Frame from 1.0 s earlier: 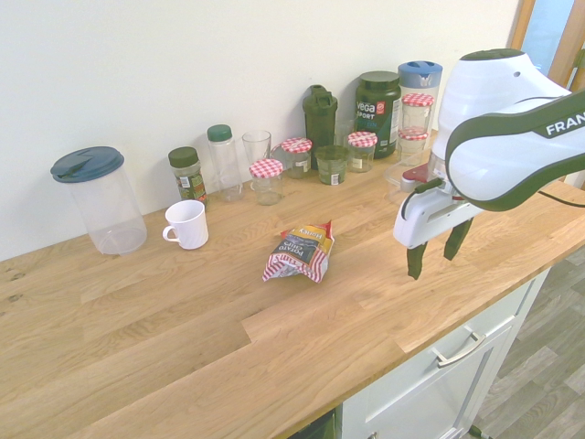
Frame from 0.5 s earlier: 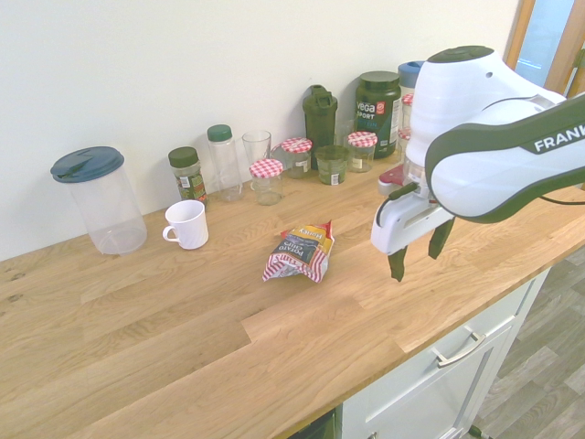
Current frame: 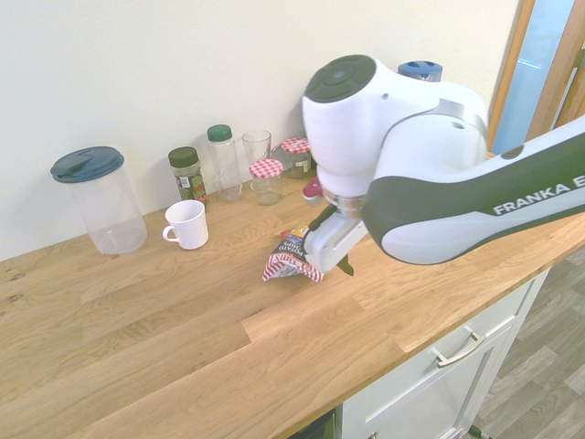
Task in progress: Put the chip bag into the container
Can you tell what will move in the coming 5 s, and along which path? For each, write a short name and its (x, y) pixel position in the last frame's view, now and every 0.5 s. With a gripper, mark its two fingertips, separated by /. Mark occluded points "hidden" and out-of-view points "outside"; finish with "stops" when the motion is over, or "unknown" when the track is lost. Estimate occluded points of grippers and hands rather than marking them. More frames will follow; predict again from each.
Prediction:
potato chip bag: (300, 253) (300, 253) hidden hidden hidden hidden hidden hidden (340, 195) (408, 154) (441, 140)
robot gripper: (319, 278)/(352, 274) (290, 277)/(326, 257) (278, 267)/(315, 245) (281, 271)/(317, 247) (284, 274)/(319, 250) (289, 277)/(320, 253) (298, 275)/(313, 262) (293, 258)/(306, 246) (351, 188)/(363, 181) (424, 143)/(433, 138) (460, 131)/(468, 128)

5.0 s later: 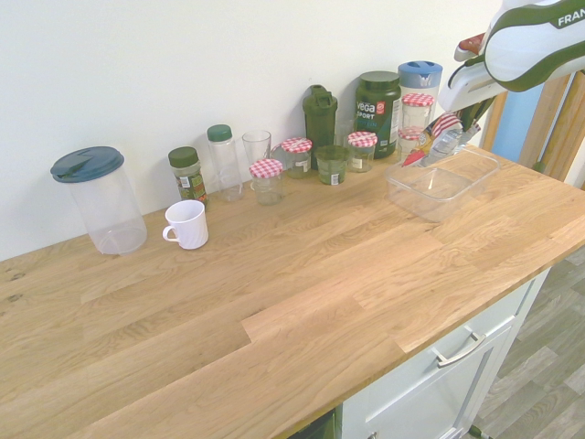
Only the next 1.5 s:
potato chip bag: (441, 140) (453, 145) (450, 156) (447, 162)
robot gripper: (460, 131)/(468, 128) (469, 137)/(477, 133) (464, 148)/(473, 145) (457, 151)/(476, 145)

